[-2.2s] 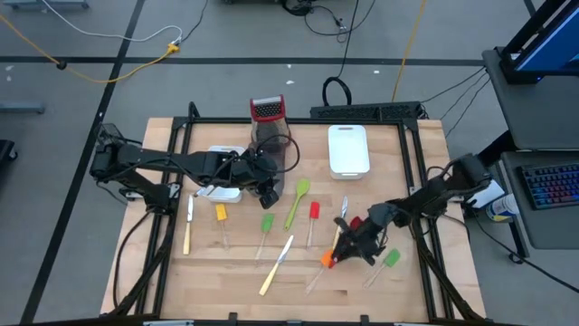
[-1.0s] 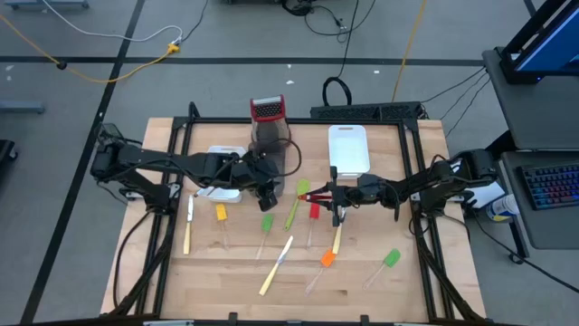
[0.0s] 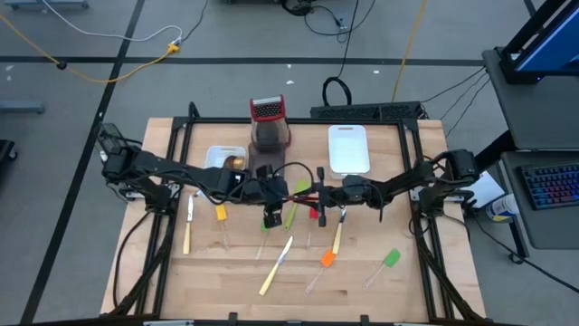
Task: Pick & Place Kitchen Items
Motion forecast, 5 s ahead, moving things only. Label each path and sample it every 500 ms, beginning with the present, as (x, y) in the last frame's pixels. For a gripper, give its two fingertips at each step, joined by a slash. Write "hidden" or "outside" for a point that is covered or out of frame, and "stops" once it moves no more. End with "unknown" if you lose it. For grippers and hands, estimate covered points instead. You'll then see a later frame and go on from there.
red spoon: (311, 199) (311, 199) (310, 198) (310, 198) (310, 198) (310, 198) (300, 197) (276, 185) (240, 173) (218, 170) (222, 173)
robot's left gripper: (287, 193)/(288, 199) (287, 193)/(287, 199) (287, 191)/(288, 200) (291, 190)/(292, 202) (293, 191)/(293, 197) (293, 193)/(293, 195) (283, 195)/(283, 197) (263, 186)/(264, 188) (220, 172)/(222, 174) (204, 175)/(207, 177) (216, 177)/(219, 179)
robot's right gripper: (293, 200)/(293, 196) (294, 200)/(294, 195) (294, 198)/(294, 194) (294, 197)/(294, 193) (294, 197)/(294, 193) (294, 198)/(294, 193) (294, 205)/(294, 195) (297, 219)/(295, 209) stops

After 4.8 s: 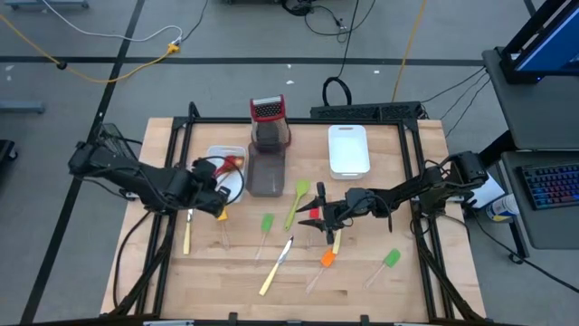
lime green spoon: (297, 203) (297, 203) (297, 203) (297, 203) (297, 203) (297, 203) (297, 203) (298, 205) (297, 211) (294, 211) (286, 212)
robot's left gripper: (209, 176)/(212, 178) (213, 178)/(218, 181) (216, 182)/(222, 187) (228, 183)/(233, 186) (250, 185)/(253, 189) (251, 183)/(254, 187) (252, 184)/(254, 188) (252, 185)/(255, 189) (252, 187)/(255, 191) (253, 187)/(255, 192) (262, 189)/(264, 194)
robot's right gripper: (298, 222)/(296, 212) (298, 222)/(296, 212) (298, 222)/(296, 212) (298, 220)/(296, 210) (298, 206)/(297, 197) (290, 215)/(286, 207) (296, 212)/(291, 205) (298, 216)/(296, 215) (296, 218)/(292, 212) (299, 216)/(298, 215) (285, 213)/(284, 211)

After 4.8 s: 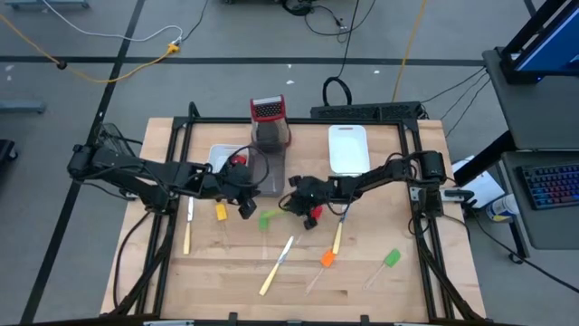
lime green spoon: (288, 209) (284, 216) (283, 211) (284, 208) (283, 206) (281, 205) (279, 203) (269, 196) (254, 184) (240, 172) (237, 176)
robot's left gripper: (259, 187)/(261, 192) (268, 195)/(269, 200) (280, 205)/(281, 210) (282, 200)/(283, 210) (283, 200)/(284, 212) (283, 204)/(283, 207) (282, 203)/(282, 206) (272, 205)/(273, 209) (259, 198)/(260, 202) (228, 178)/(231, 181) (215, 180)/(218, 182)

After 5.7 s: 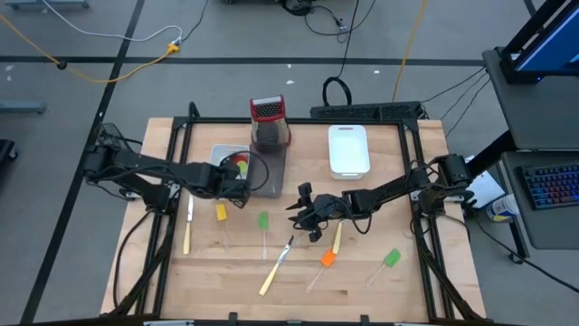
cream-handled knife: (340, 225) (340, 225) (340, 225) (340, 225) (340, 225) (340, 225) (343, 226) (344, 229) (337, 224) (327, 205) (335, 185)
orange silicone brush: (321, 269) (321, 269) (321, 269) (321, 269) (321, 269) (321, 269) (321, 269) (323, 270) (329, 270) (336, 268) (336, 268)
robot's left gripper: (227, 183)/(232, 186) (225, 186)/(233, 192) (231, 179)/(238, 185) (253, 184)/(259, 192) (253, 180)/(258, 188) (253, 178)/(258, 186) (250, 164)/(256, 172) (246, 152)/(253, 159) (249, 156)/(253, 164) stops
robot's right gripper: (288, 217)/(286, 209) (288, 218)/(286, 209) (289, 230)/(286, 222) (295, 227)/(291, 219) (326, 223)/(321, 217) (342, 236)/(336, 229) (334, 250)/(328, 245) (338, 246)/(332, 241) (329, 247)/(326, 244) (310, 203)/(310, 199) (327, 132)/(331, 129)

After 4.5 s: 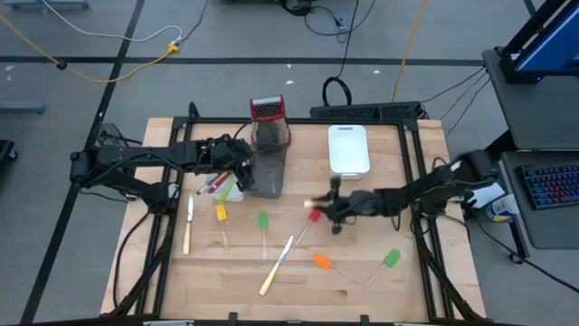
cream-handled knife: (327, 205) (335, 185) (342, 165) (347, 149) stops
robot's left gripper: (249, 156)/(254, 165) (251, 156)/(255, 164) (251, 156)/(255, 164) (251, 156)/(255, 164) (250, 156)/(255, 164) (245, 161)/(250, 170) (226, 185)/(231, 192) (210, 195)/(216, 200) (195, 213)/(202, 218) (192, 237)/(199, 240) (182, 238)/(191, 241)
robot's right gripper: (310, 203)/(310, 199) (327, 132)/(331, 129) (335, 125)/(339, 123) (333, 134)/(338, 131) (320, 134)/(327, 126) (306, 179)/(306, 168) (306, 186)/(305, 175) stops

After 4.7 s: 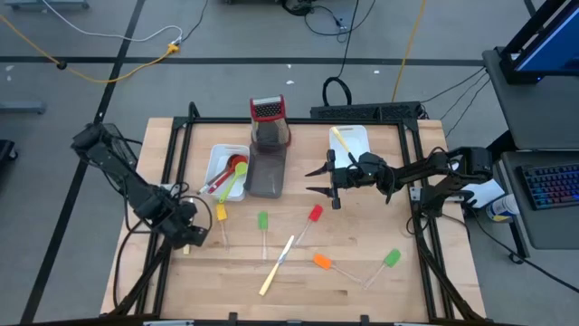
cream-handled knife: (188, 225) (189, 225) (189, 225) (196, 227) (213, 230) (230, 233) (244, 225) (255, 208) (271, 194) (284, 182) (284, 180)
robot's left gripper: (189, 237)/(197, 241) (181, 236)/(190, 238) (179, 236)/(185, 237) (187, 250)/(189, 250) (195, 259)/(197, 260) (219, 250)/(221, 251) (243, 231)/(242, 234) (259, 207)/(259, 210) (273, 184)/(272, 187) (285, 177)/(285, 181) (285, 176)/(285, 180)
robot's right gripper: (305, 186)/(305, 175) (305, 186)/(305, 175) (306, 186)/(305, 175) (306, 186)/(305, 175) (306, 186)/(305, 175) (305, 186)/(305, 175) (305, 186)/(305, 175) (306, 185)/(305, 175) (304, 194)/(302, 182) (281, 183)/(283, 172) (281, 177)/(283, 165)

